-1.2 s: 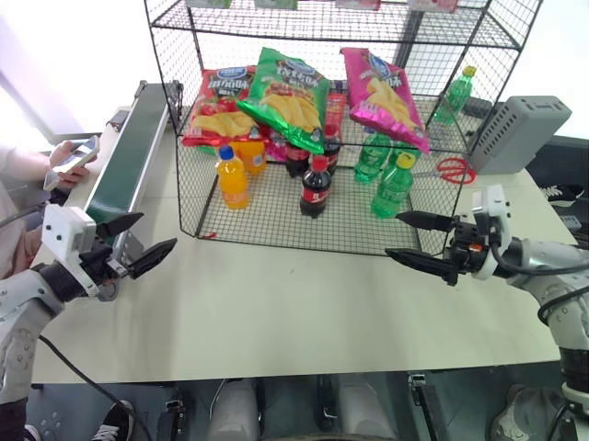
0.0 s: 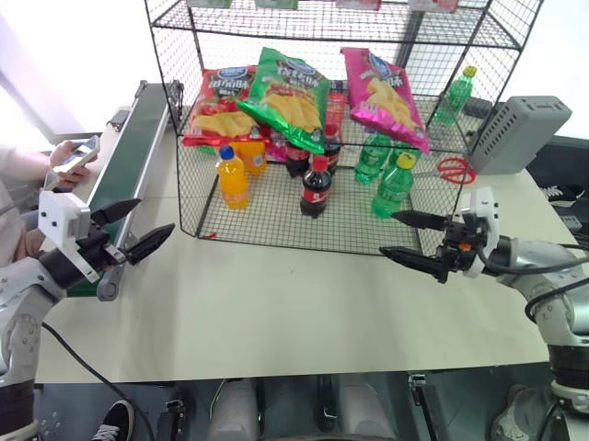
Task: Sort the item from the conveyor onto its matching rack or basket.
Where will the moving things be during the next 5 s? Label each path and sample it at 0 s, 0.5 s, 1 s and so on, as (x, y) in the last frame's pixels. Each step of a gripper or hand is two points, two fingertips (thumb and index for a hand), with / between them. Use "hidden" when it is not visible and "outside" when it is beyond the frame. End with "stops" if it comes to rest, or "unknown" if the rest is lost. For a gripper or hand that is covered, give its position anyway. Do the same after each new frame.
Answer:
pink chip bag: (384, 97) (384, 99) (384, 101) (386, 107) (284, 82) (182, 57) (144, 94) (137, 109) (122, 137) (109, 169) (93, 207)
left gripper: (141, 199)/(175, 224) (143, 203)/(176, 228) (145, 208)/(178, 232) (147, 209)/(180, 234) (149, 210)/(181, 236) (150, 211)/(182, 238) (147, 211)/(179, 239) (138, 213)/(171, 241) (93, 235)/(131, 269) (41, 255)/(80, 294) (28, 259)/(66, 297)
right gripper: (390, 215)/(379, 249) (388, 215)/(377, 249) (387, 216)/(376, 249) (387, 216)/(375, 250) (383, 214)/(372, 248) (379, 211)/(368, 247) (374, 212)/(364, 248) (367, 214)/(359, 251) (323, 221)/(316, 261) (298, 228)/(294, 272) (297, 232)/(295, 276)
hand on the left: (74, 144)/(98, 156) outside outside outside outside (64, 140)/(95, 152) (70, 144)/(95, 153) outside (62, 143)/(88, 154) stops
hand on the right: (44, 232)/(49, 244) (139, 186)/(152, 190) (258, 130)/(280, 121) (354, 92)/(380, 78) (262, 76)/(276, 63) (169, 60)/(171, 47) (159, 96)/(160, 84) (156, 103)/(165, 96) (74, 179)/(72, 184) (48, 225)/(40, 246) (48, 225)/(41, 244)

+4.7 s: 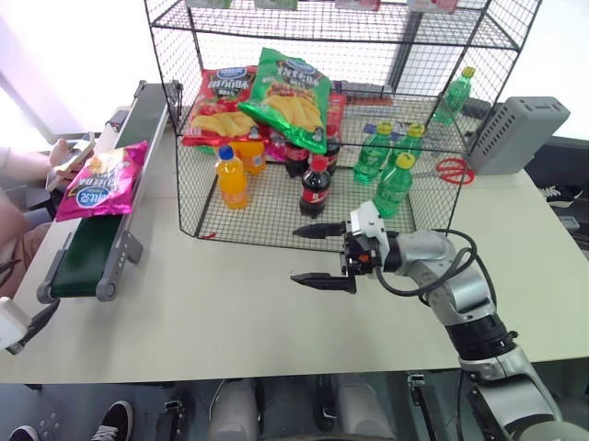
pink chip bag: (104, 183) (85, 223) (72, 261) (71, 234) (158, 254) (206, 258) (240, 253) (273, 249) (319, 204) (364, 144) (404, 85)
left gripper: (21, 260)/(60, 300) (33, 258)/(70, 296) (53, 268)/(63, 285) (45, 267)/(50, 276) (153, 265)/(147, 261) (196, 258)/(188, 252) (215, 249)/(207, 246) (234, 240)/(226, 240) (235, 228)/(233, 231) (247, 211)/(256, 228) (260, 199)/(279, 228)
right gripper: (292, 232)/(290, 277) (301, 231)/(298, 274) (306, 229)/(303, 273) (309, 229)/(305, 272) (313, 244)/(321, 286) (315, 253)/(321, 287) (316, 260)/(317, 283) (318, 266)/(313, 280) (357, 221)/(353, 229) (400, 158)/(397, 162) (438, 99)/(434, 100)

